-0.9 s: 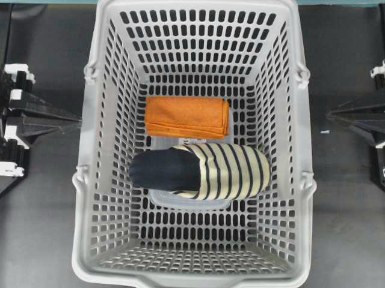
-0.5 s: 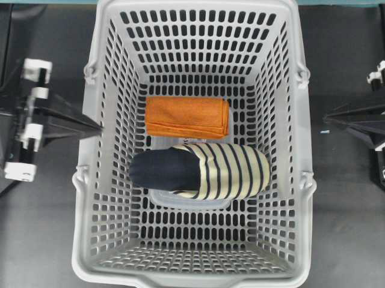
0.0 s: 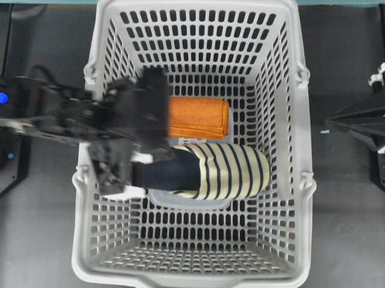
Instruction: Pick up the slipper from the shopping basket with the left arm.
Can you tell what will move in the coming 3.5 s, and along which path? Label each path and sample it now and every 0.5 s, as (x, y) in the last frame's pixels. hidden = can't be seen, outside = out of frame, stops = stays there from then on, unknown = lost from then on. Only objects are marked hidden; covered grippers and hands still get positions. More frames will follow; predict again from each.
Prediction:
striped slipper with navy insole: (200, 172) (200, 172) (200, 172) (199, 170) (199, 163) (198, 151) (200, 147) (203, 148)
robot's left gripper: (167, 150) (215, 166) (220, 180) (219, 175) (224, 160) (223, 146) (226, 141) (228, 142)
robot's right gripper: (354, 123) (354, 126) (354, 131) stops

